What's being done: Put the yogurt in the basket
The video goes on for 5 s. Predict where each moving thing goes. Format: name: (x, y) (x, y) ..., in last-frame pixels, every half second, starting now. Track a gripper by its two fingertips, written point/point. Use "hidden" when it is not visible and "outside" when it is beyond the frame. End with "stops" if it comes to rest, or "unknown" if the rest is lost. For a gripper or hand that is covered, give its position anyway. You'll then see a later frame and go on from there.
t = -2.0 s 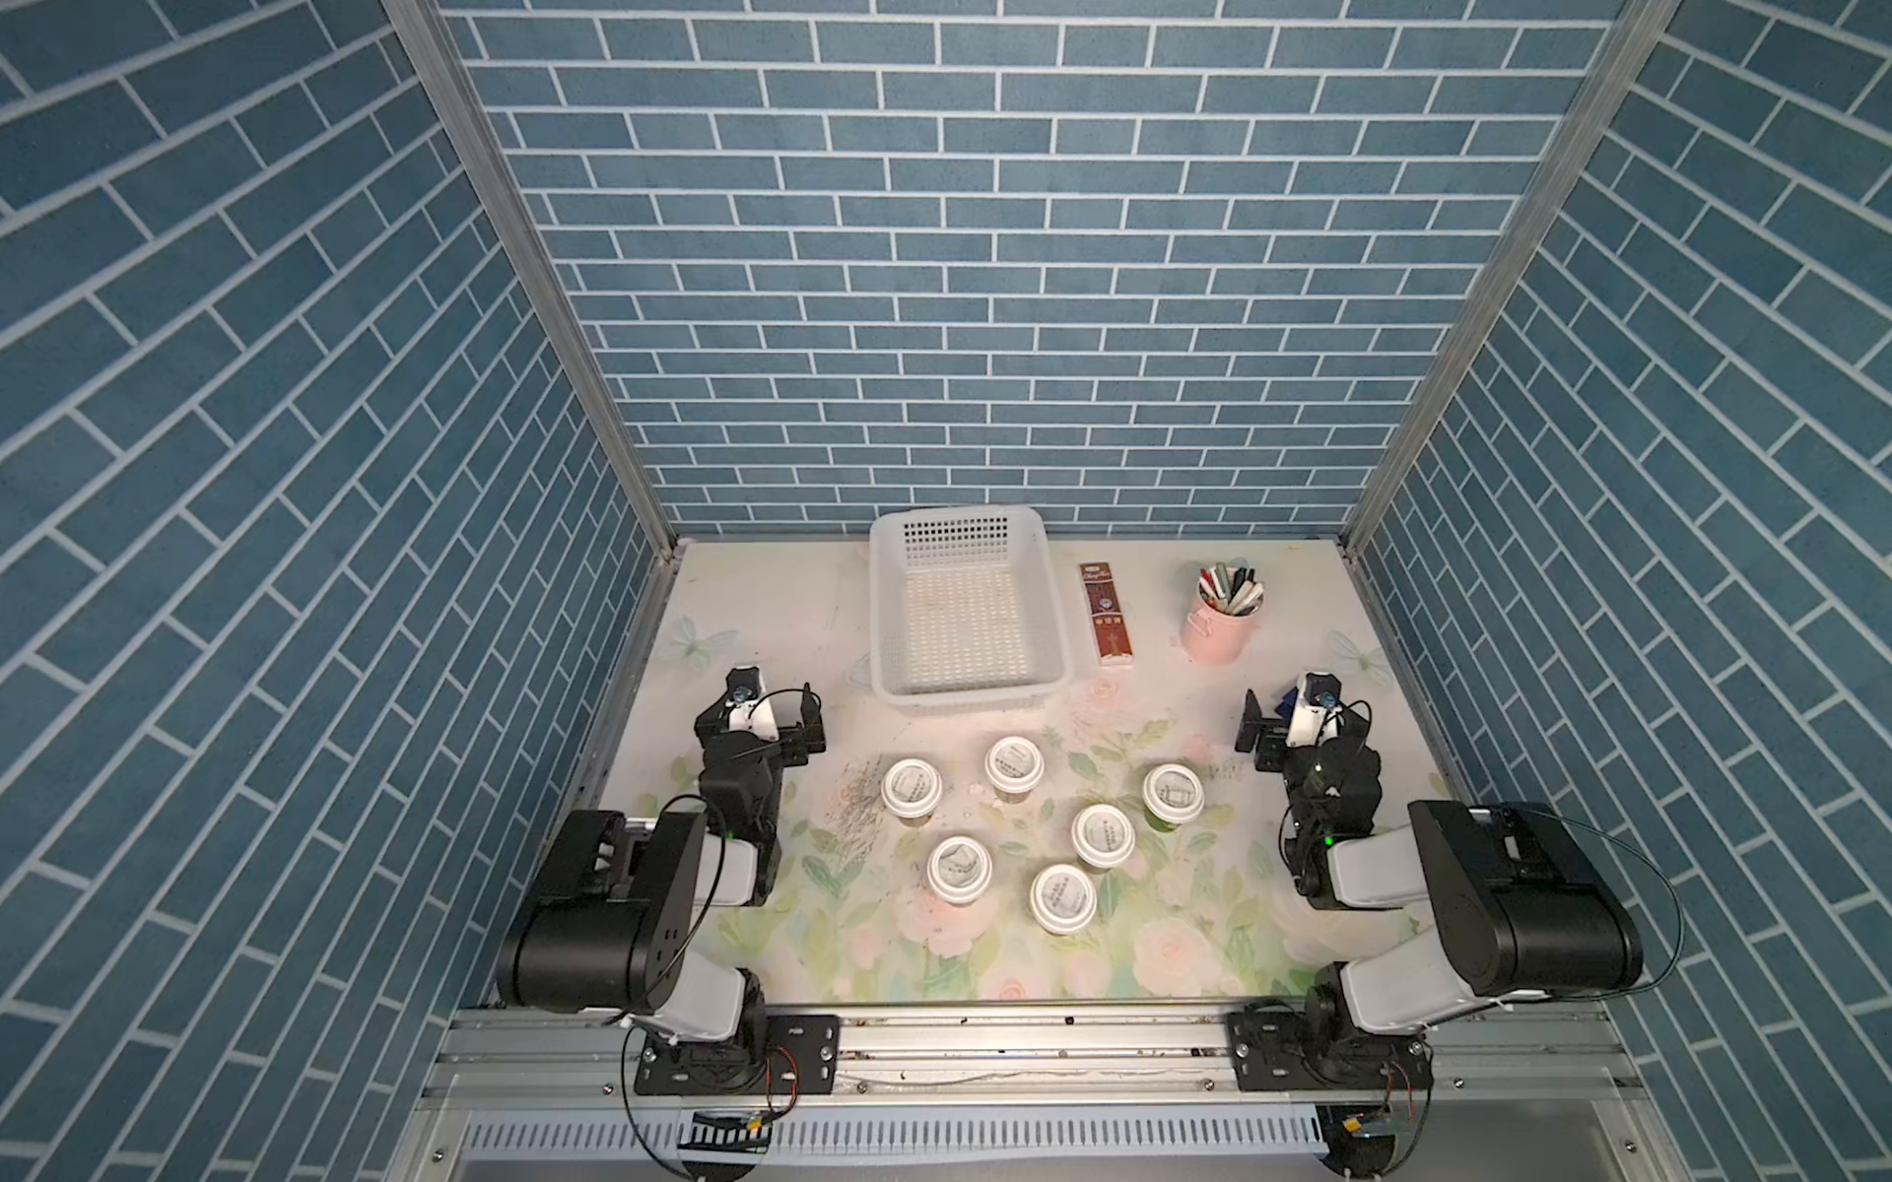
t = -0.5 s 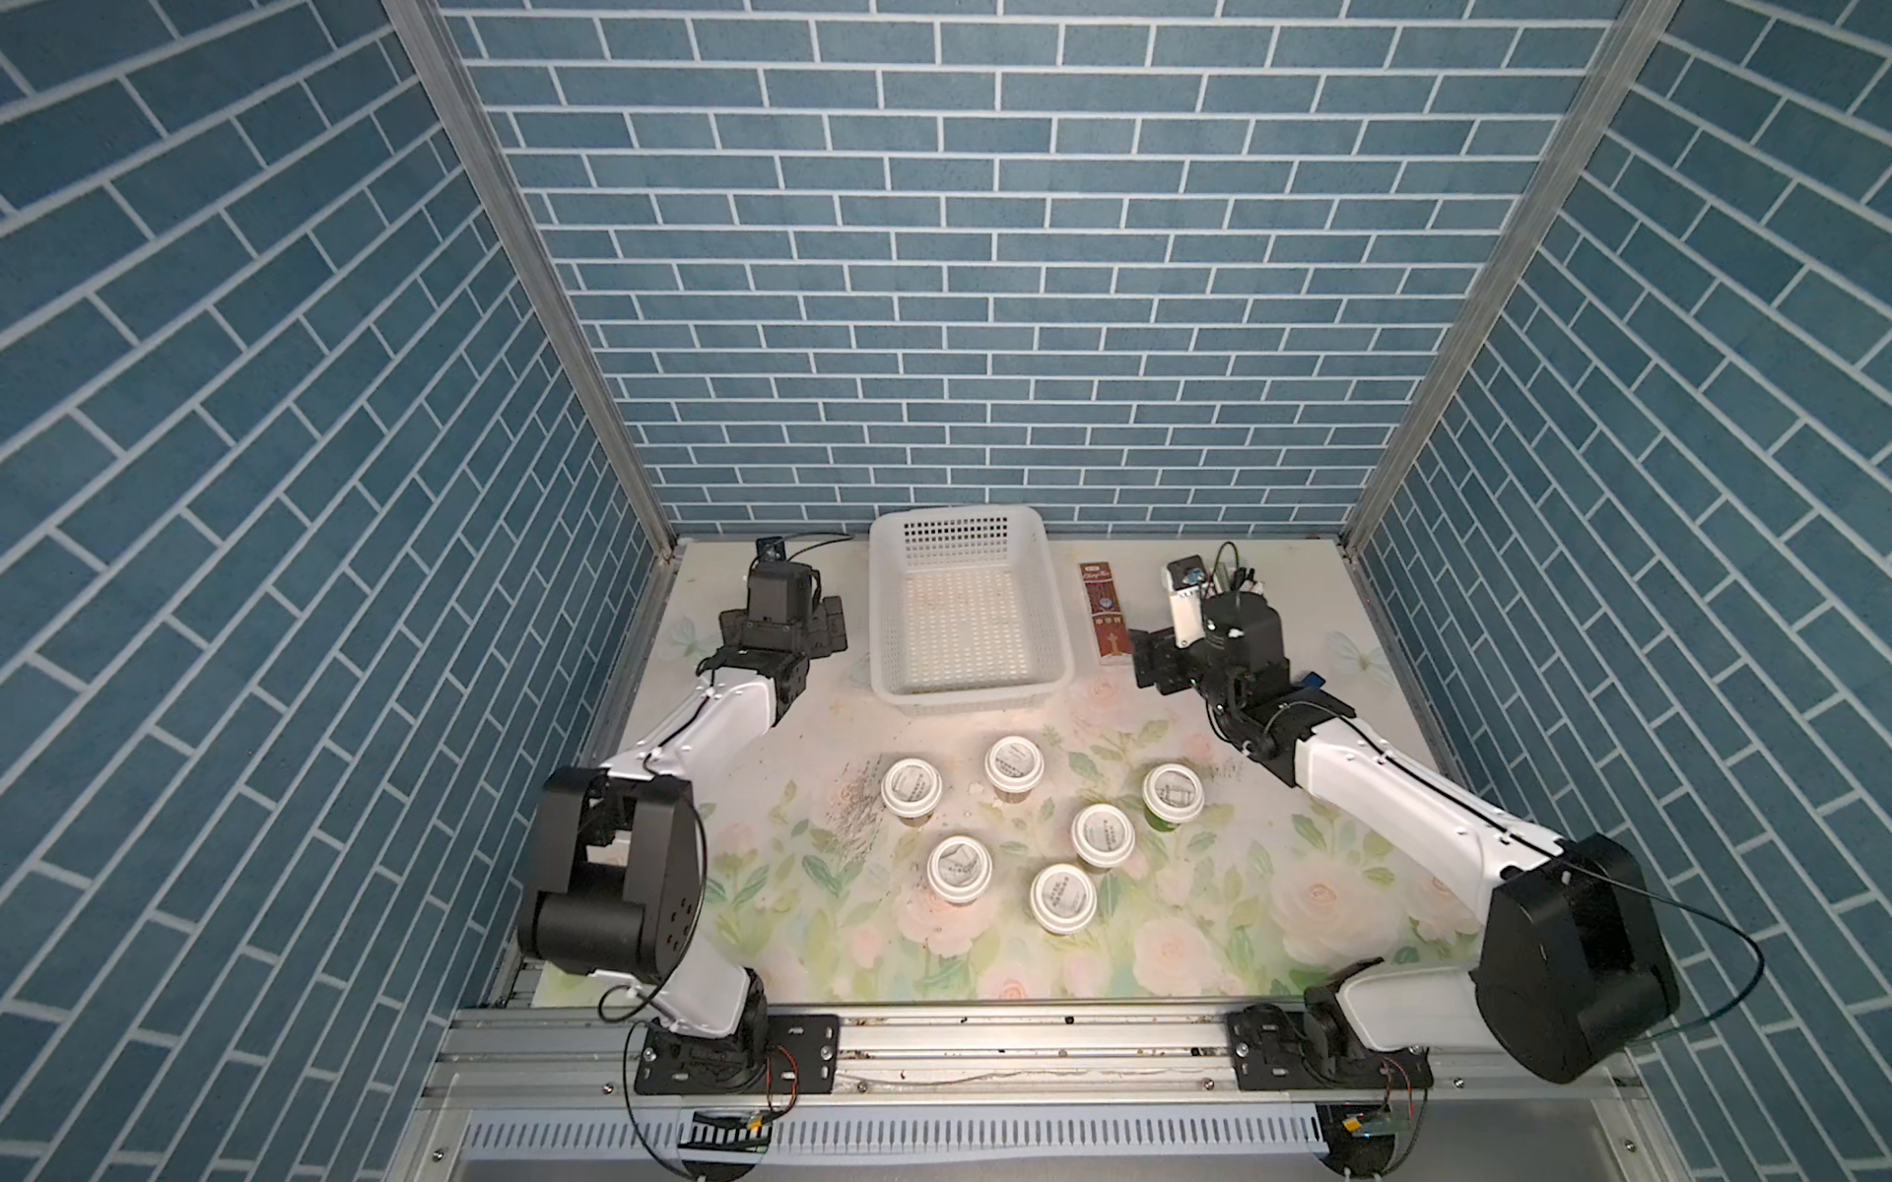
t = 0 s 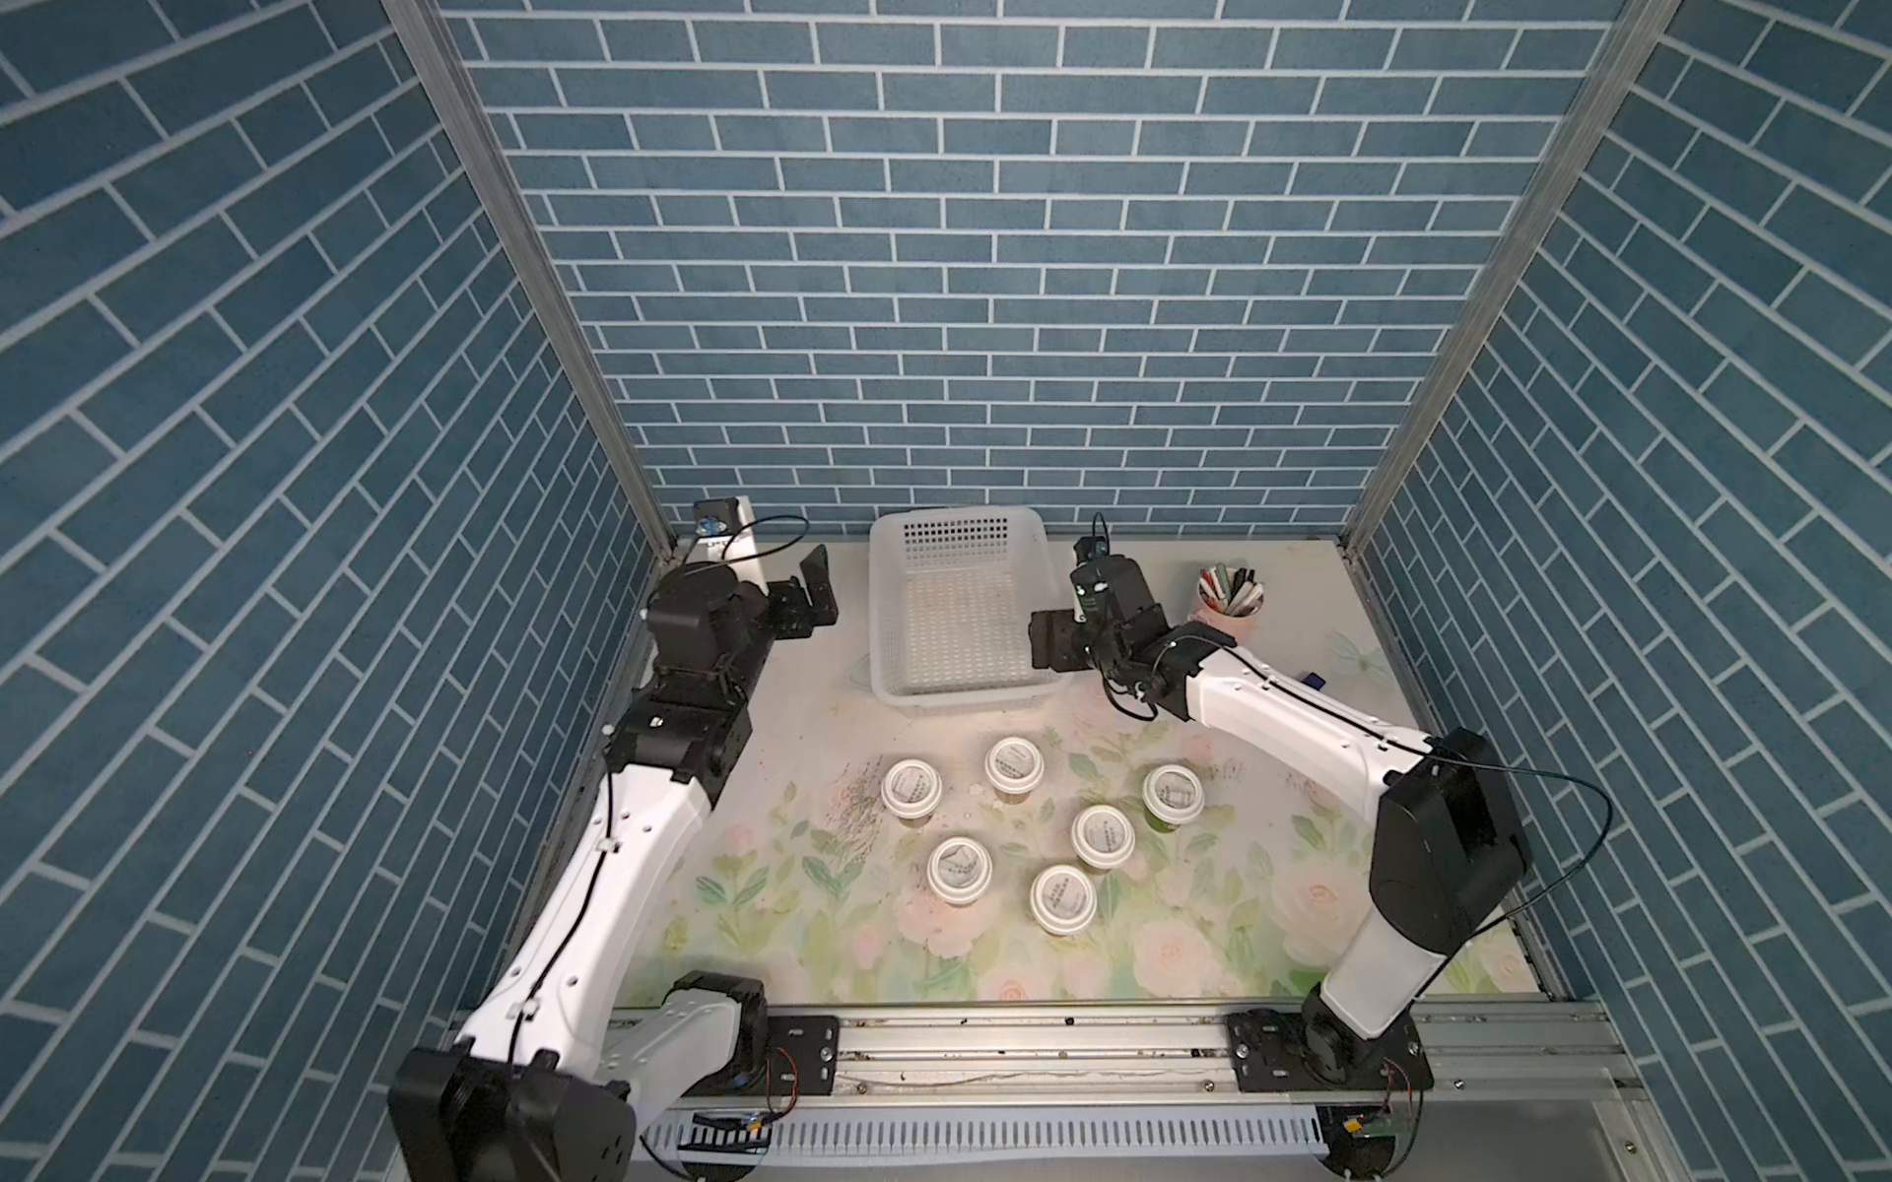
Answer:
white plastic basket: (967, 609) (967, 609) (967, 609) (925, 606) (953, 588) (980, 570) (1008, 553) (999, 555) (990, 557) (980, 561) (973, 580)
robot's left gripper: (738, 558)/(824, 551) (745, 568)/(834, 576) (752, 572)/(839, 580) (752, 574)/(839, 582) (746, 570)/(834, 576) (703, 481)/(807, 496) (759, 490)/(850, 520) (803, 517)/(879, 543) (813, 529)/(884, 550) (839, 539)/(861, 544) (846, 553)/(858, 554)
robot's right gripper: (1030, 628)/(1094, 623) (1047, 646)/(1102, 678) (1028, 666)/(1067, 695) (1029, 664)/(1039, 673) (1006, 653)/(1015, 662) (980, 541)/(992, 544) (1122, 514)/(1133, 513) (1085, 538)/(1095, 534) (1093, 516)/(1103, 512) (1089, 498)/(1100, 492) (1086, 513)/(1102, 506)

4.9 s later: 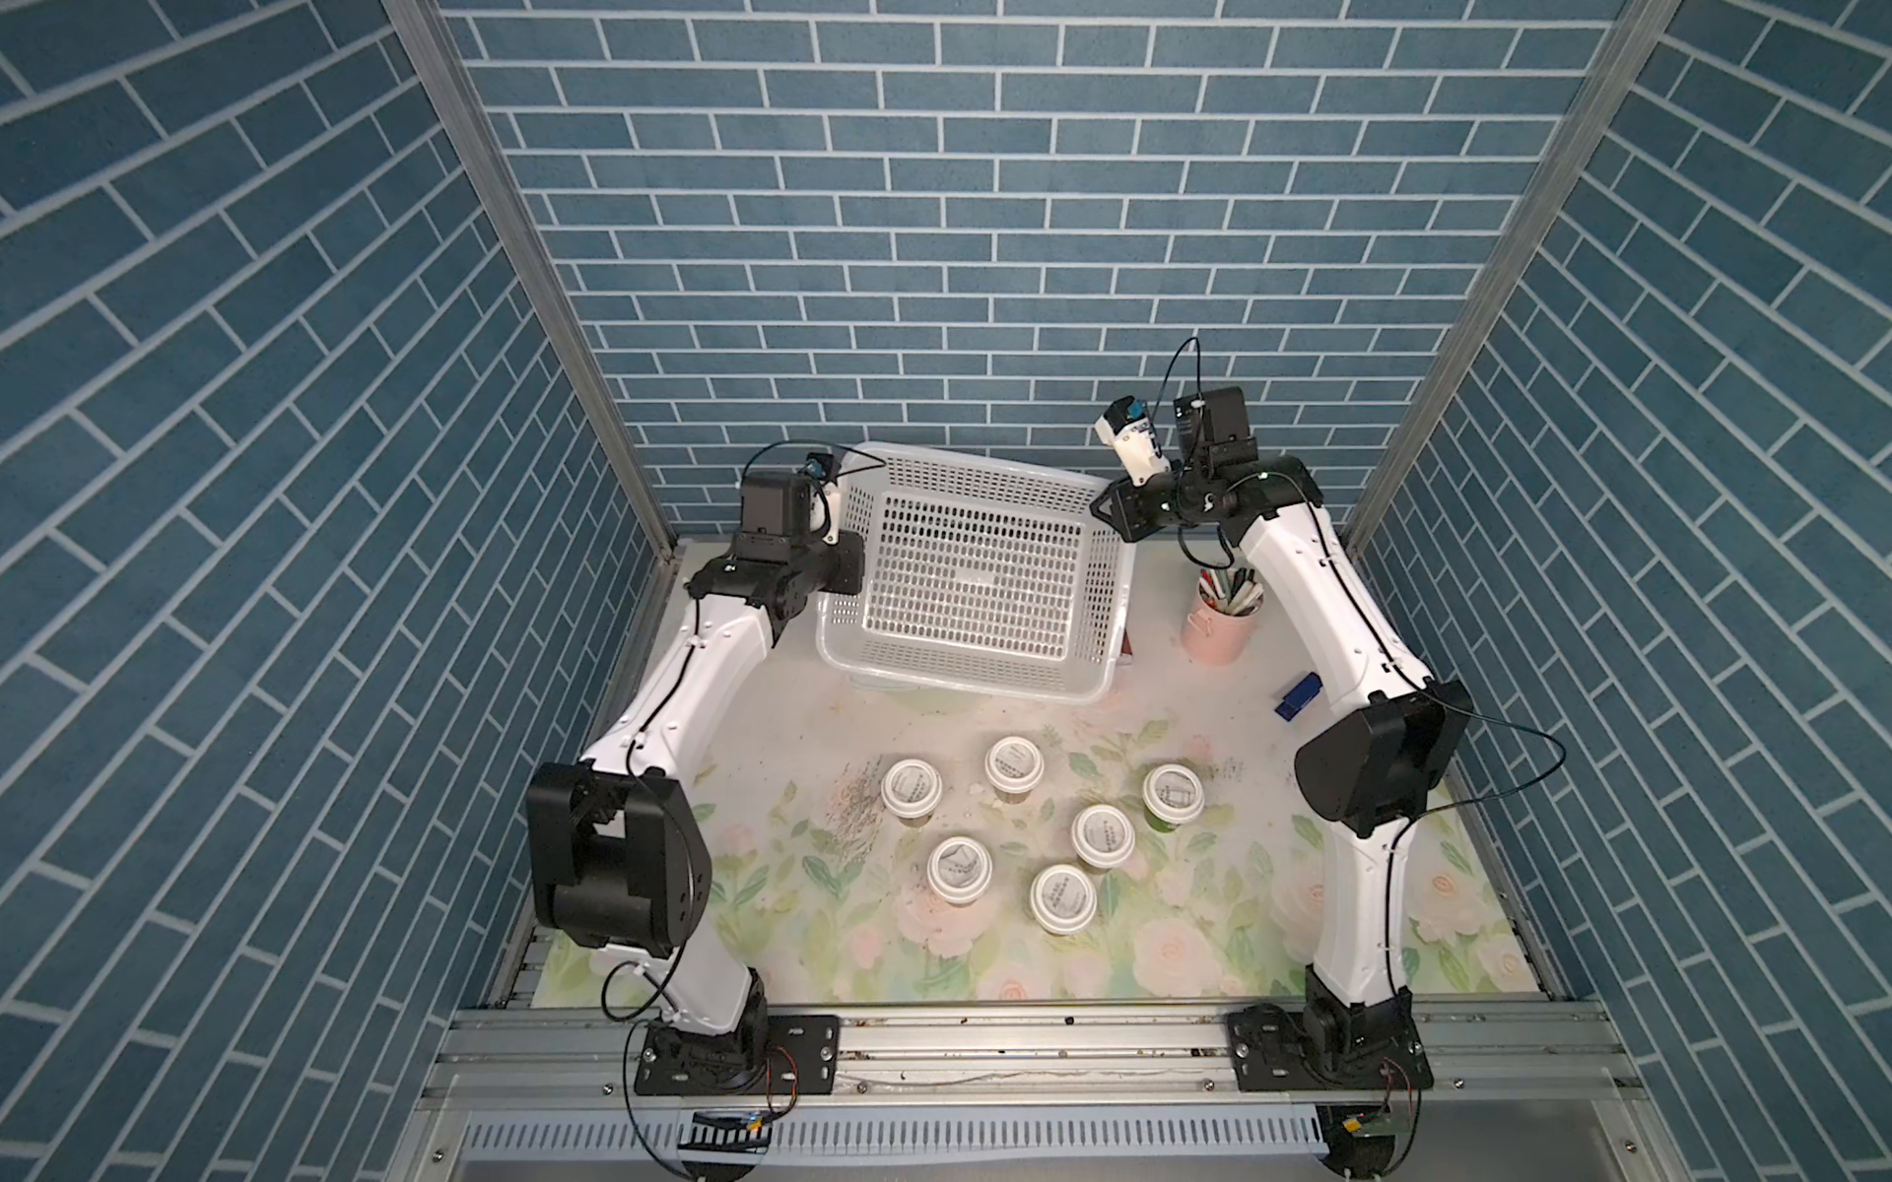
white plastic basket: (973, 573) (973, 606) (958, 591) (959, 585) (964, 589) (969, 602) (977, 620) (988, 638) (988, 663) stops
robot's left gripper: (845, 546)/(857, 547) (847, 586)/(858, 586) (835, 583)/(846, 583) (841, 570)/(852, 569) (843, 573)/(855, 572) (851, 610)/(862, 609) (858, 636)/(868, 634) (869, 650)/(880, 648) (867, 680)/(878, 678) (870, 695)/(881, 693) (878, 680)/(890, 679)
robot's right gripper: (1088, 508)/(1099, 502) (1063, 560)/(1125, 543) (1075, 609)/(1138, 598) (1079, 617)/(1130, 611) (1078, 607)/(1082, 607) (1078, 622)/(1085, 622) (1078, 637)/(1086, 637) (1091, 648)/(1099, 648) (1095, 673)/(1103, 672) (1102, 693)/(1111, 692) (1103, 688)/(1112, 687)

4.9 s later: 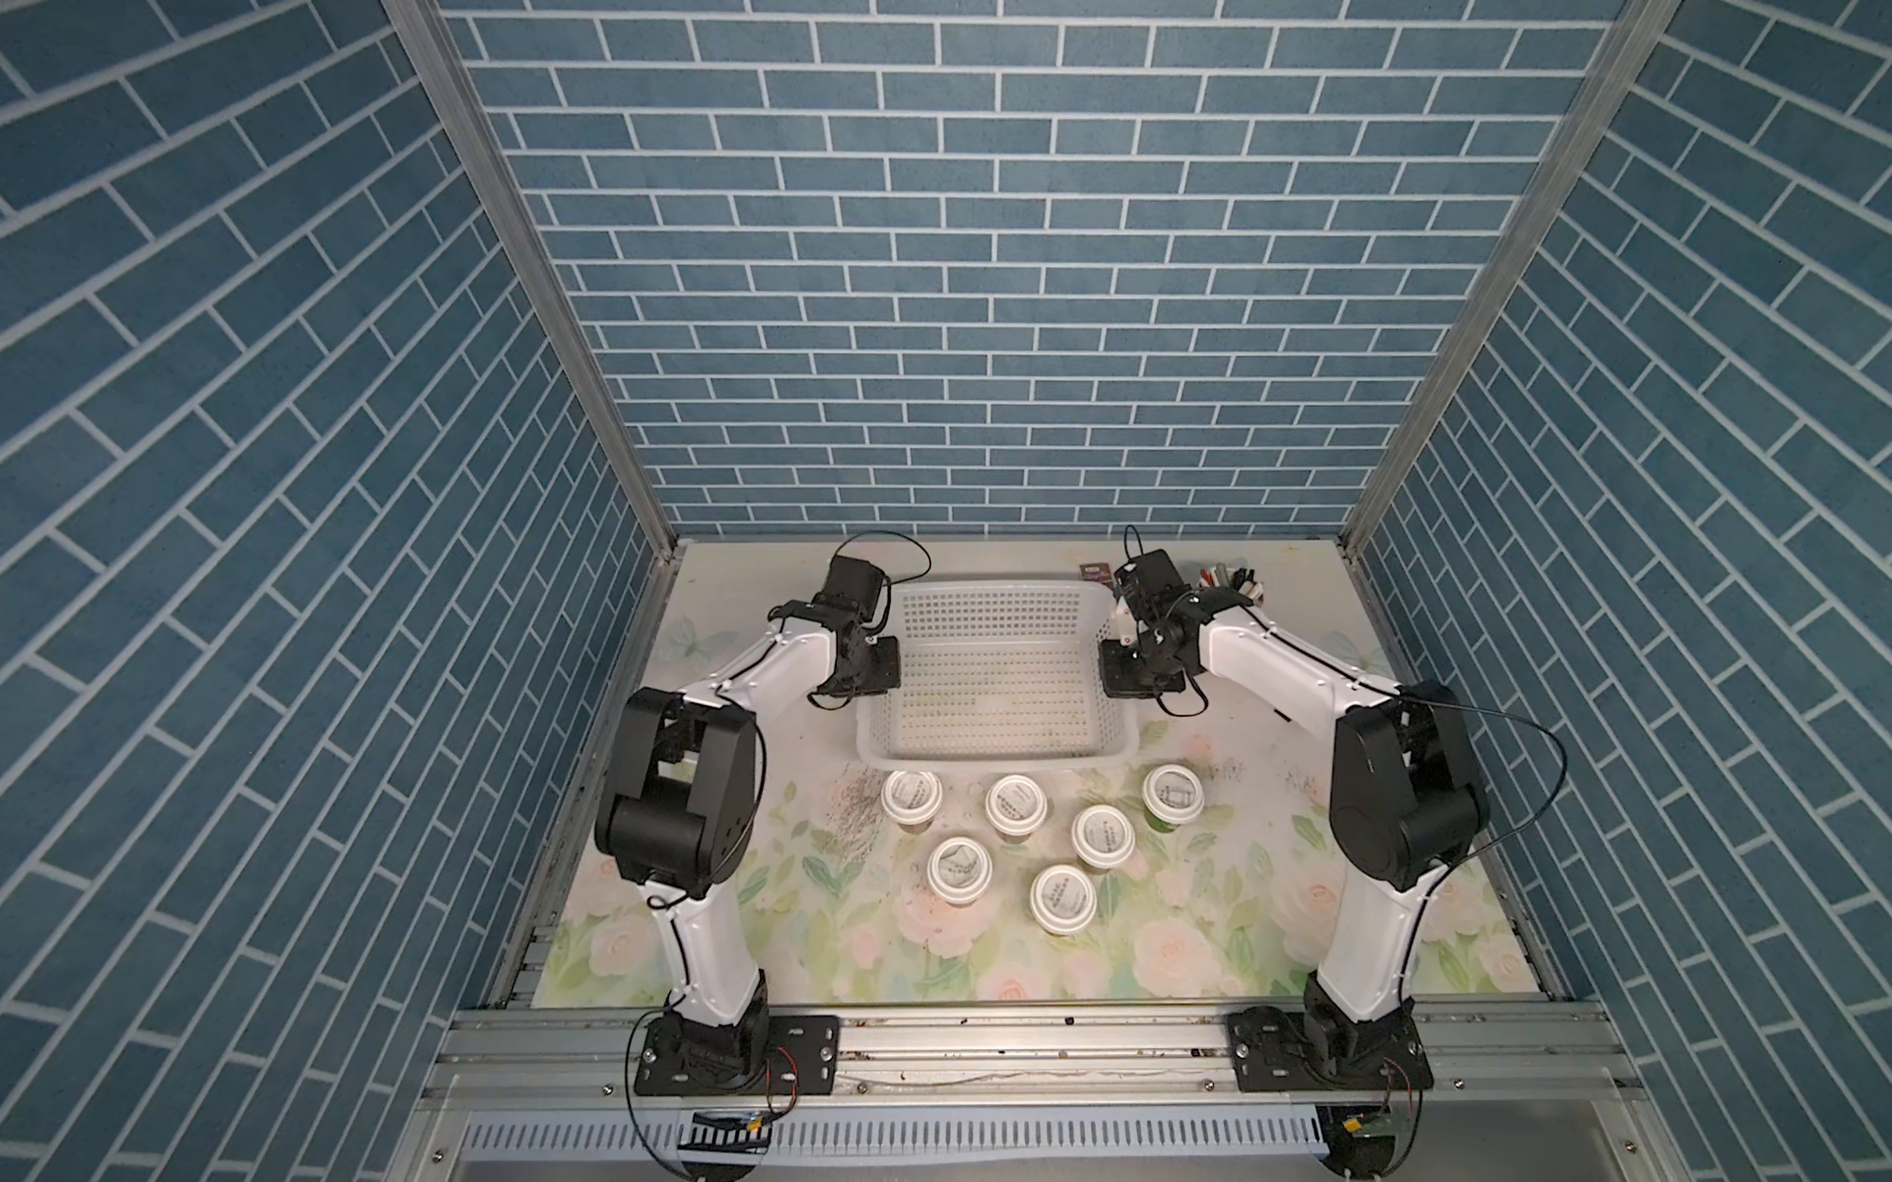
robot's left gripper: (877, 682)/(888, 681) (877, 681)/(888, 680) (876, 678)/(887, 676) (869, 674)/(890, 673) (861, 660)/(918, 658) stops
robot's right gripper: (1103, 689)/(1112, 688) (1102, 681)/(1111, 680) (1100, 673)/(1110, 672) (1097, 670)/(1110, 668) (1057, 675)/(1103, 667) stops

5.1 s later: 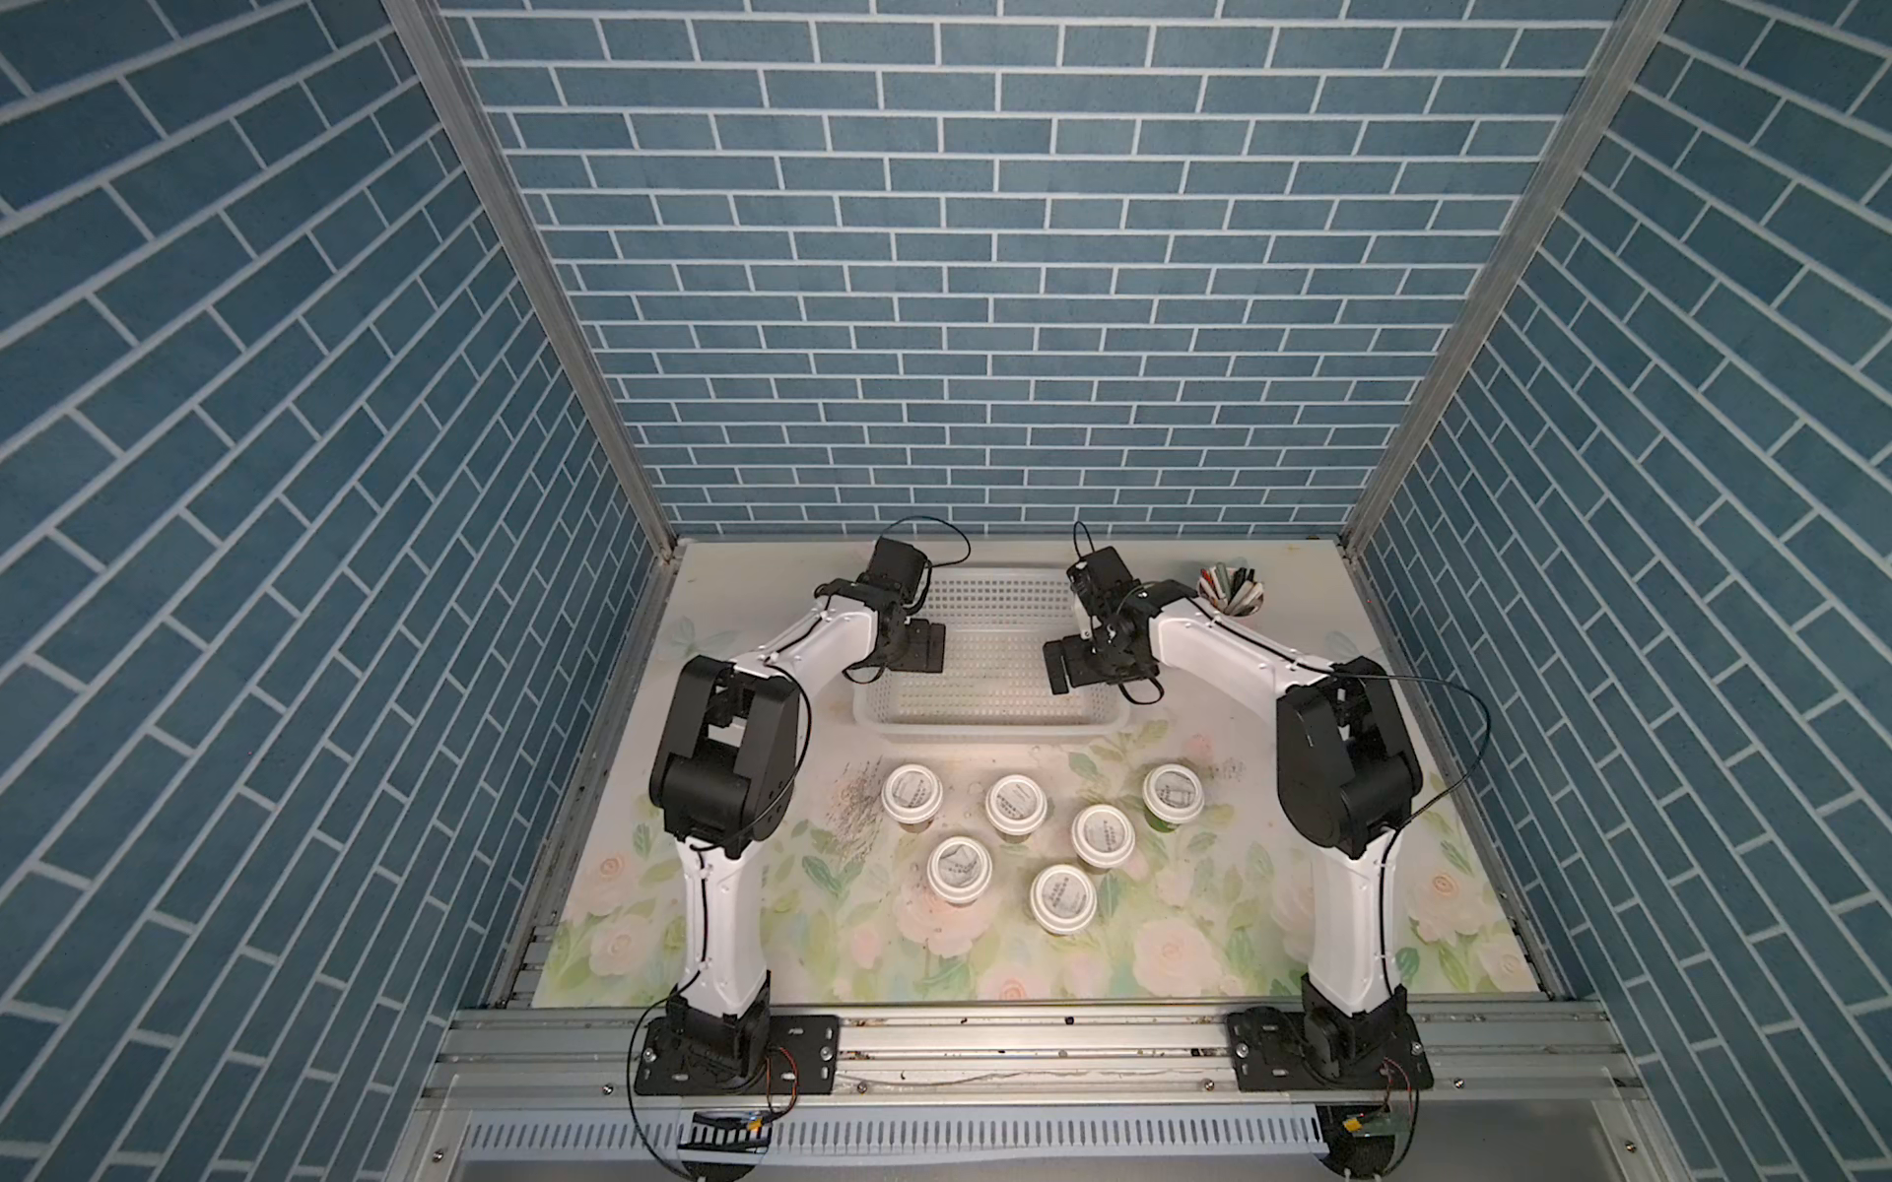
robot's left gripper: (867, 654)/(932, 657) (867, 647)/(932, 651) (862, 639)/(927, 644) (845, 632)/(911, 636) (831, 594)/(903, 596) (800, 551)/(882, 549) (805, 600)/(891, 605) (860, 658)/(939, 684) (889, 668)/(965, 704) stops
robot's right gripper: (1050, 680)/(1114, 668) (1051, 667)/(1116, 656) (1050, 657)/(1116, 647) (1051, 651)/(1118, 640) (1051, 632)/(1119, 620) (1072, 585)/(1155, 575) (1135, 753)/(1217, 746) (1153, 766)/(1231, 775) (1136, 774)/(1211, 781) (1133, 790)/(1208, 791) (1137, 795)/(1201, 793)

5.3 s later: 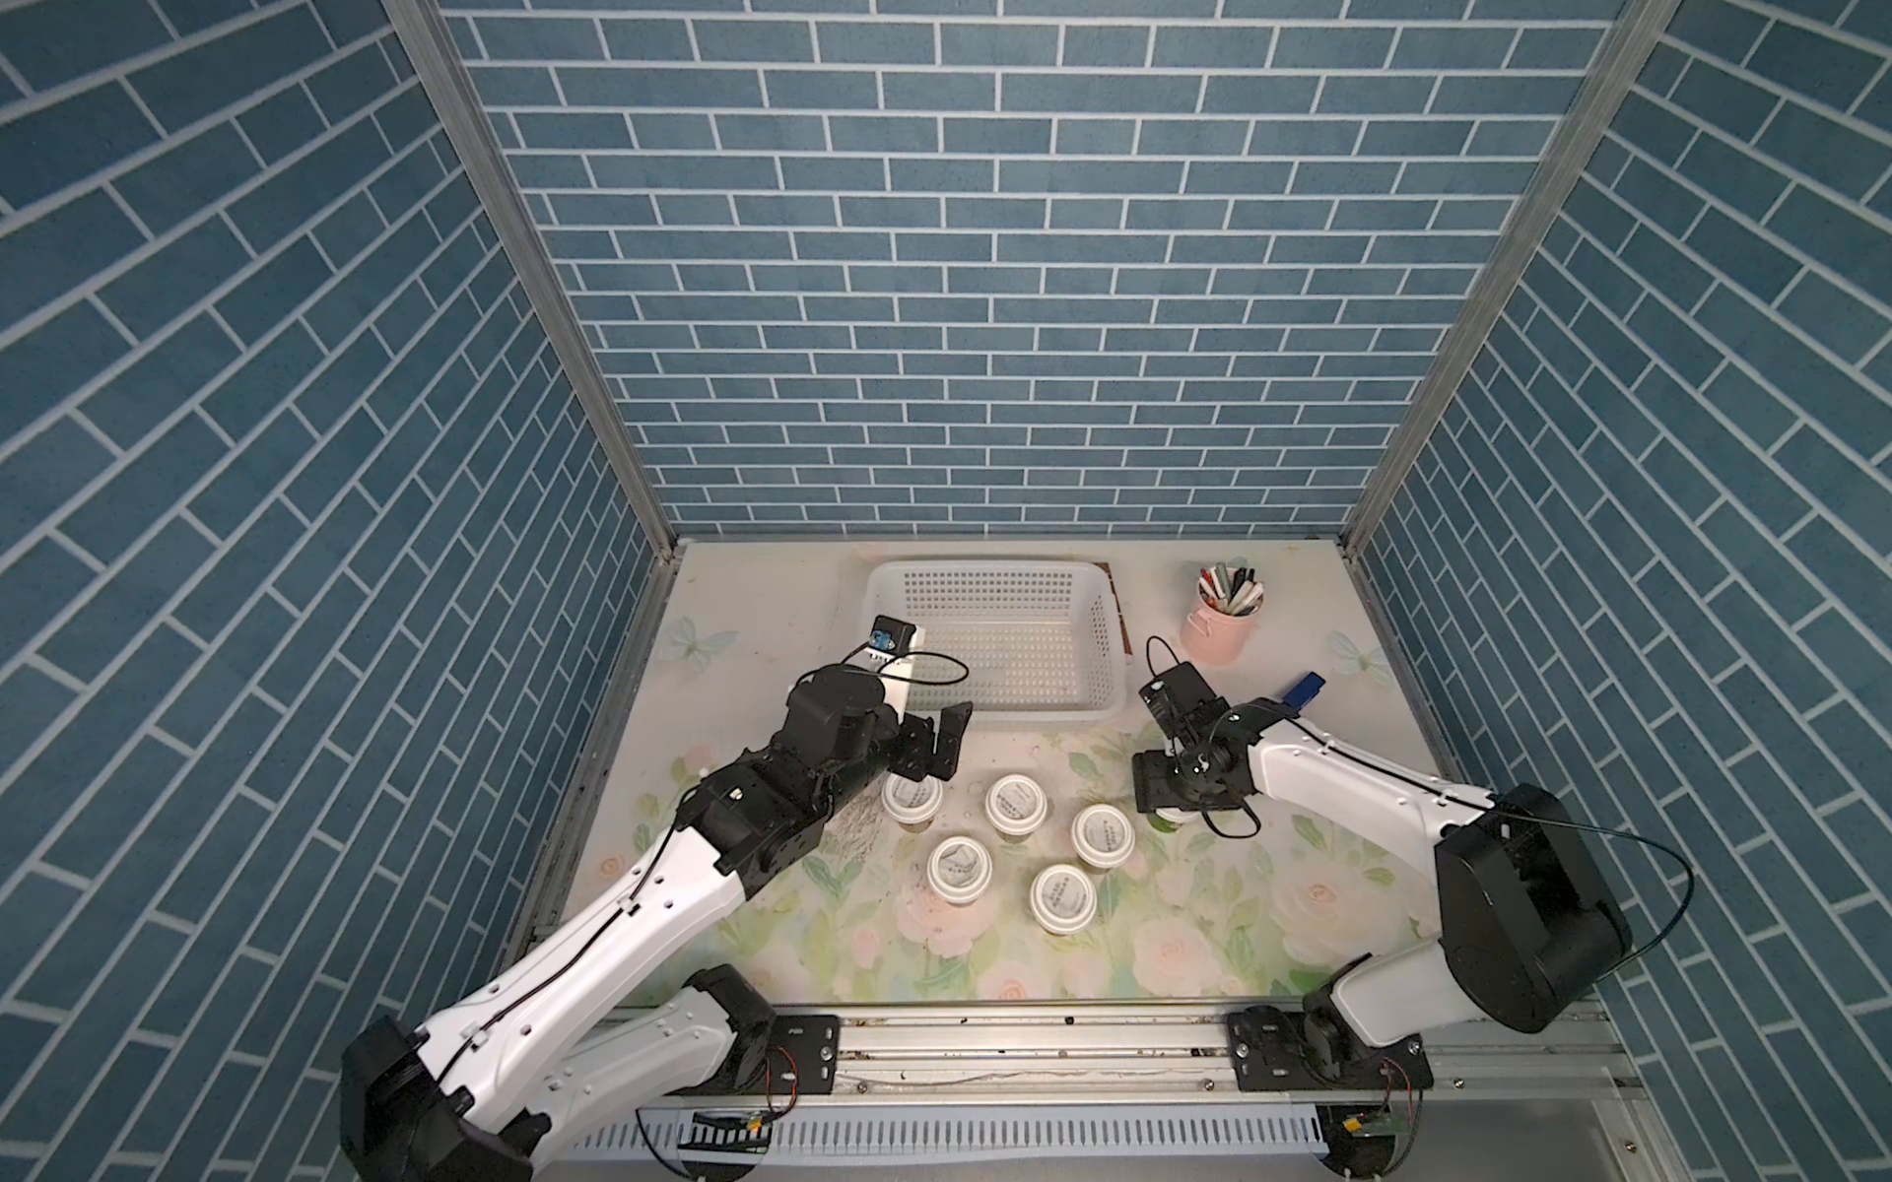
green yogurt cup with white lid: (1171, 795) (1171, 777) (1137, 670) (1084, 607) (1049, 606) (1044, 619) stops
robot's left gripper: (893, 681)/(970, 709) (894, 683)/(972, 711) (895, 684)/(972, 711) (894, 682)/(971, 709) (899, 678)/(977, 706) (902, 678)/(980, 705) (902, 677)/(979, 703) (891, 657)/(972, 676) (876, 699)/(959, 703) (870, 769)/(949, 765) (877, 782)/(954, 776)
robot's right gripper: (1141, 794)/(1197, 793) (1139, 773)/(1195, 771) (1111, 653)/(1168, 647) (1044, 581)/(1094, 570) (1025, 609)/(1070, 596) (1020, 625)/(1063, 612) (1016, 634)/(1066, 618) (1007, 625)/(1063, 606) (1032, 580)/(1101, 553) (1072, 708)/(1134, 669) (1071, 747)/(1127, 703)

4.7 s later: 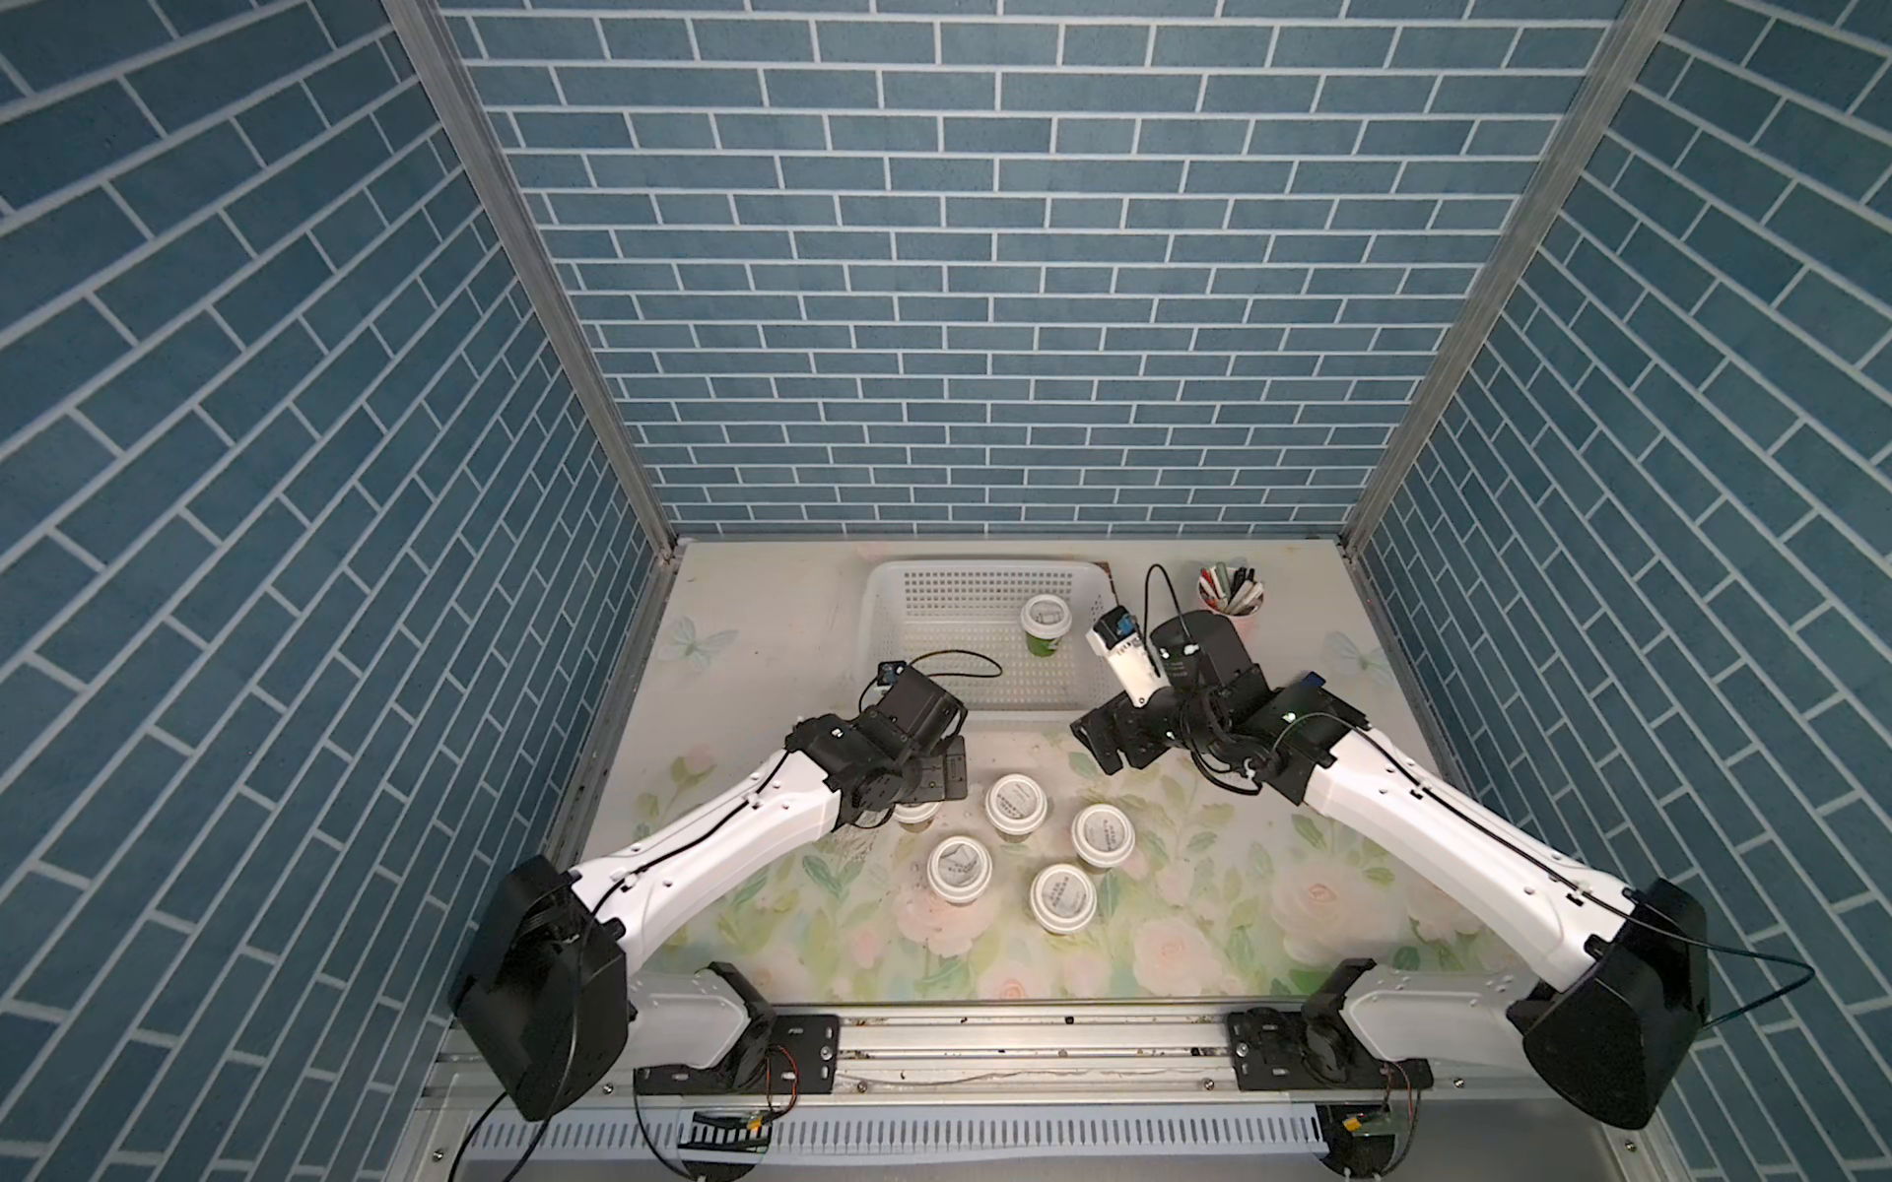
yogurt cup with white lid: (911, 795) (911, 795) (911, 795) (911, 795) (911, 795) (911, 792) hidden hidden hidden hidden (967, 615)
robot's left gripper: (874, 774)/(953, 769) (876, 790)/(953, 785) (880, 795)/(951, 790) (884, 796)/(946, 793) (884, 798)/(942, 795) (878, 795)/(938, 793) (894, 751)/(956, 749) (914, 685)/(979, 688) (956, 614)/(1017, 622) (947, 596)/(1001, 601) (964, 601)/(1015, 606)

